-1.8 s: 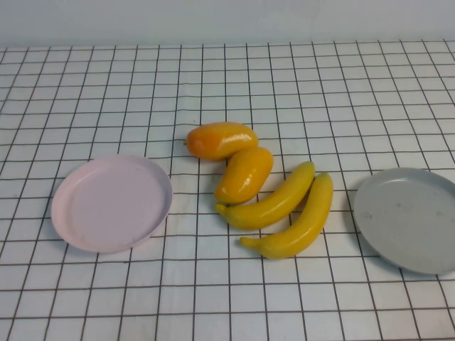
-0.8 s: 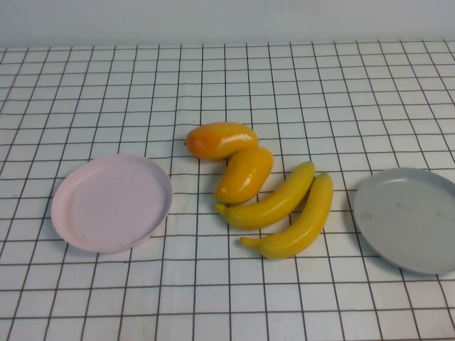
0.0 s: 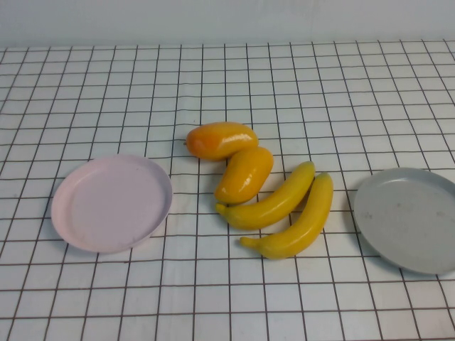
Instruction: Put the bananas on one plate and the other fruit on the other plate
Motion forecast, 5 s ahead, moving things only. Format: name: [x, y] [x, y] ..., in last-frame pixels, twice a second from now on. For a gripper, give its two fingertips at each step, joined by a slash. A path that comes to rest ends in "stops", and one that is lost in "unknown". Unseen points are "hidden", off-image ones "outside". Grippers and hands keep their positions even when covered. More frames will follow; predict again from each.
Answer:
yellow-orange mango: [245, 175] [245, 175] [245, 175] [245, 175] [245, 175] [244, 176] [185, 180] [127, 183] [99, 194] [97, 206] [99, 205]
robot's left gripper: outside outside outside [121, 154]/[158, 175] [230, 144]/[262, 166] [231, 162]/[260, 184] [227, 159]/[252, 177] [146, 138]/[176, 157] [79, 188]/[111, 199] [74, 203]/[113, 217] [105, 99]/[143, 122]

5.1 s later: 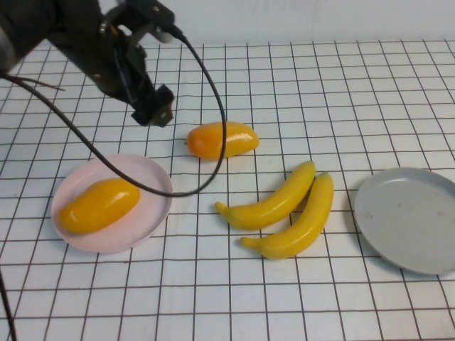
yellow-orange mango: [100, 205] [100, 205] [100, 205] [100, 205] [100, 205] [98, 205] [90, 203] [76, 194] stops
red-tinged orange mango: [222, 141] [222, 141] [228, 136] [228, 134] [207, 124] [143, 155] [136, 197] [118, 202] [117, 215] [122, 223] [123, 224]
robot's left gripper: [134, 90]/[165, 120] [207, 110]/[221, 145] [219, 125]/[231, 158] [216, 129]/[233, 158] [193, 108]/[212, 130] [127, 171]/[155, 189] [116, 197]/[144, 215] [99, 199]/[135, 215] [104, 132]/[143, 153] [40, 172]/[41, 172] outside

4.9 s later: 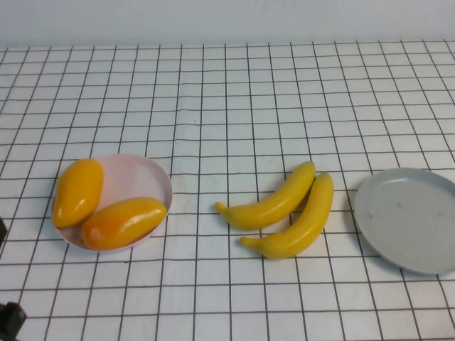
robot's right gripper: outside outside outside outside outside outside outside outside outside [439, 157]/[439, 157] [345, 192]/[363, 185]

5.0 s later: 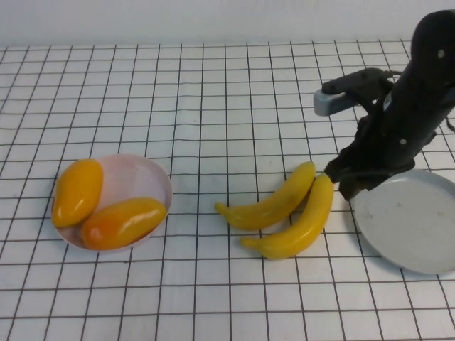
green-tipped yellow banana: [300, 226] [339, 205] [378, 184] [411, 182] [437, 210] [434, 217] stops
yellow banana: [272, 203] [269, 202] [266, 201] [264, 200] [264, 200] [264, 200] [267, 196] [272, 189] [272, 190] [294, 187] [350, 176]
robot's right gripper: [345, 192]/[363, 185] [301, 211]/[330, 207] [307, 187]/[326, 182] [439, 185]/outside [426, 196]/[450, 187] [319, 147]/[334, 135] [252, 224]/[257, 205] [277, 177]/[298, 166] [269, 165]/[292, 170] [268, 177]/[288, 180] [308, 137]/[329, 132]

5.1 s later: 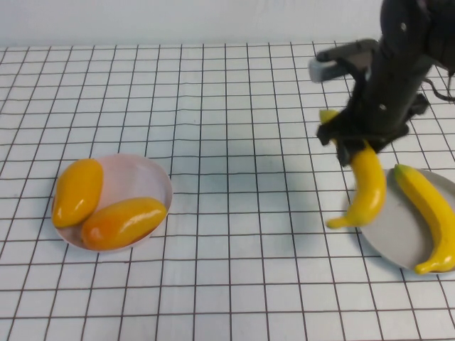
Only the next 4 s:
yellow banana: [361, 173] [420, 226] [408, 220] stops
robot's right gripper: [343, 160]/[365, 154] [403, 214]/[426, 209] [403, 193]/[427, 188] outside outside outside outside outside outside

